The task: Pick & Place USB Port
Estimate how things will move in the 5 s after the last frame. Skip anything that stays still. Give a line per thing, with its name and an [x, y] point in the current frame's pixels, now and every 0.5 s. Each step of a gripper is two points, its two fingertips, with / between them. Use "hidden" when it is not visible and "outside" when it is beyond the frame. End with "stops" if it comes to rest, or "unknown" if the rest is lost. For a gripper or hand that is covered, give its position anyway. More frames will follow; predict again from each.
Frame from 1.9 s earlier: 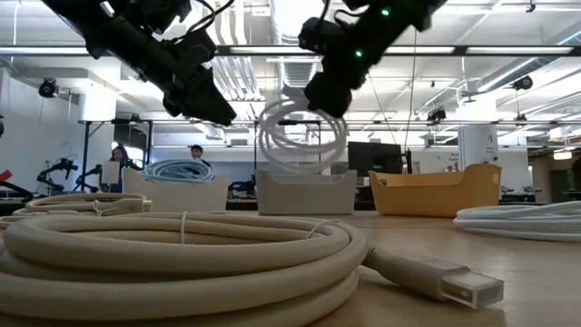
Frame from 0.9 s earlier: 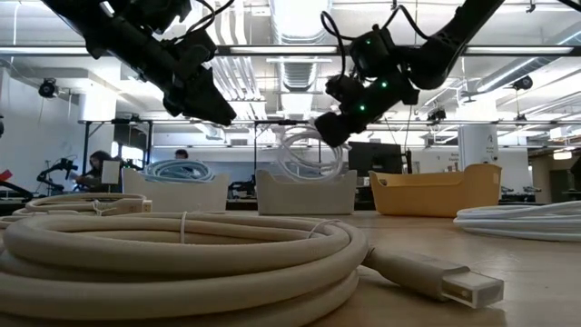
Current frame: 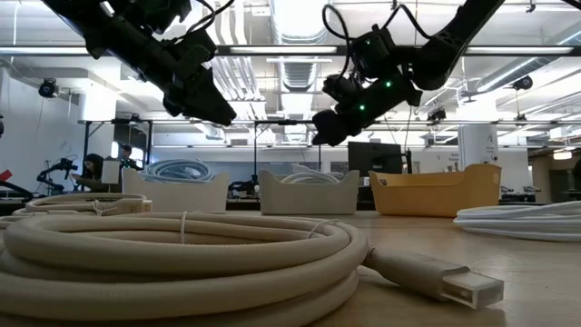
white coiled cable: [528, 222] [528, 222] [528, 222] [529, 222] [497, 196] [385, 127] [303, 123] [304, 174] stops
robot's left gripper: [226, 122]/[232, 117] [227, 121]/[233, 115] [218, 136]/[224, 131] [212, 146]/[218, 140] [215, 146]/[222, 139] [222, 137]/[228, 129] [221, 138]/[228, 130] [220, 139]/[227, 132] stops
robot's right gripper: [312, 143]/[319, 140] [351, 118]/[354, 120] [466, 148]/[457, 159] [524, 235]/[513, 238] [500, 206]/[497, 208] [345, 63]/[345, 63] [290, 120]/[290, 120] [286, 178]/[286, 177] [294, 164]/[298, 159] [335, 120]/[336, 118] [457, 103]/[452, 108]

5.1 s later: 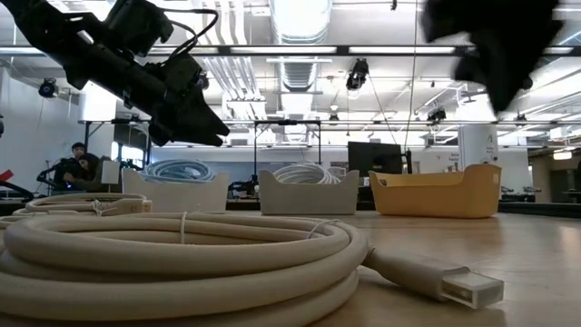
beige coiled USB cable: hidden hidden hidden hidden hidden [396, 82] [408, 132] [425, 160] [426, 181] [425, 188] [425, 188]
robot's left gripper: [219, 142]/[226, 133] [219, 142]/[226, 133] [219, 142]/[226, 133] [219, 142]/[226, 133] [219, 142]/[226, 133] [219, 141]/[226, 133] [219, 141]/[226, 133] [219, 141]/[226, 133] [219, 141]/[226, 133] [219, 142]/[226, 133] [234, 106]/[239, 93]
robot's right gripper: [508, 110]/[499, 117] outside outside outside outside [415, 60]/[415, 60] [426, 108]/[427, 107] [449, 144]/[450, 143] [443, 153]/[450, 147] [420, 137]/[428, 132] [363, 105]/[365, 109]

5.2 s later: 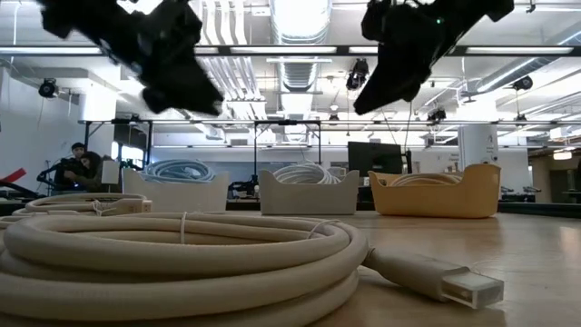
beige coiled USB cable: [76, 212] [76, 212] [80, 210] [151, 189] [222, 168] [262, 162] [263, 173] [264, 176] [275, 174] [311, 171] [386, 90]
robot's left gripper: [216, 113]/[221, 102] [129, 190]/[142, 190] [121, 216]/[132, 219] [240, 136]/[240, 136] [239, 134]/[239, 134] [241, 154]/[240, 155] [244, 160]/[243, 161] [246, 157]/[245, 157] [248, 154]/[246, 156] [249, 140]/[250, 146] [245, 136]/[247, 143]
robot's right gripper: [357, 108]/[358, 112] [357, 152]/[358, 153] [354, 148]/[354, 148] [335, 130]/[334, 130] [307, 86]/[304, 86] [289, 106]/[283, 103] [283, 185]/[272, 175] [283, 202]/[279, 197] [290, 185]/[290, 185] [320, 178]/[320, 178] [383, 96]/[383, 96]

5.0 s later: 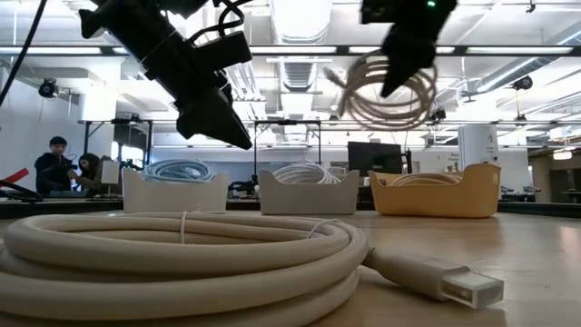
beige coiled USB cable: [386, 90] [427, 131] [433, 145] [431, 152] [429, 159] [428, 167] [426, 174] stops
robot's left gripper: [245, 136]/[247, 143] [243, 139]/[245, 146] [243, 139]/[245, 146] [243, 139]/[245, 146] [243, 139]/[245, 146] [243, 139]/[245, 146] [243, 139]/[245, 146] [243, 139]/[245, 147] [255, 146]/[251, 143] [275, 143]/[263, 125] [249, 238]/[234, 227]
robot's right gripper: [383, 96]/[383, 96] [428, 135]/[428, 134] [430, 159]/[430, 159] [422, 156]/[425, 150] [410, 149]/[414, 142] [415, 153]/[418, 147] [426, 165]/[430, 158] [420, 162]/[424, 155] [382, 130]/[386, 131] [378, 146]/[380, 145] [366, 139]/[369, 139]

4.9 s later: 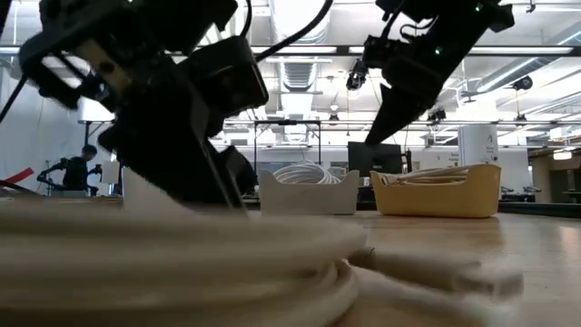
thick beige coiled USB cable: [196, 267] [203, 252] [270, 230] [290, 237] [272, 230] [283, 210] [300, 203] [308, 201] [308, 202] [328, 194] [372, 173]
robot's left gripper: [246, 231]/[231, 216] [265, 231]/[254, 228] [284, 220]/[276, 225] [287, 200]/[282, 215] [272, 224]/[267, 232] [283, 185]/[283, 188] [294, 169]/[296, 172] [300, 164]/[301, 167] [296, 166]/[298, 169] [296, 161]/[301, 168] [304, 122]/[315, 131]
robot's right gripper: [369, 144]/[372, 144] [364, 128]/[366, 130] [365, 129]/[367, 131] [365, 130]/[367, 131] [351, 134]/[355, 139] [318, 174]/[321, 180] [295, 174]/[301, 171] [311, 186]/[316, 178] [314, 183]/[315, 180] [319, 185]/[320, 184] [373, 141]/[373, 139]

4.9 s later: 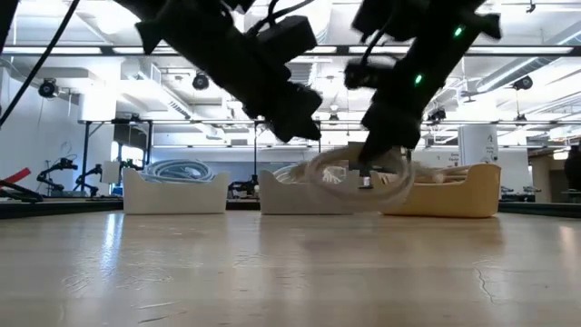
thick beige coiled USB cable: [361, 178] [414, 151] [450, 172] stops
robot's left gripper: [302, 124]/[313, 133] [301, 126]/[312, 135] [300, 127]/[311, 136] [302, 130]/[313, 138] [297, 129]/[307, 138] [221, 82]/[228, 85] [170, 110]/[174, 107] [159, 102]/[159, 95] [151, 80]/[151, 73] [147, 72]/[144, 64] [145, 91]/[140, 84]
robot's right gripper: [360, 162]/[361, 160] [420, 118]/[421, 117] [464, 158]/[466, 155] [458, 160]/[462, 155] [436, 153]/[444, 145] [405, 111]/[408, 111] [438, 66]/[426, 75] [481, 43]/[460, 58] [505, 22]/[482, 38] [505, 45]/[480, 59] [507, 51]/[481, 63]

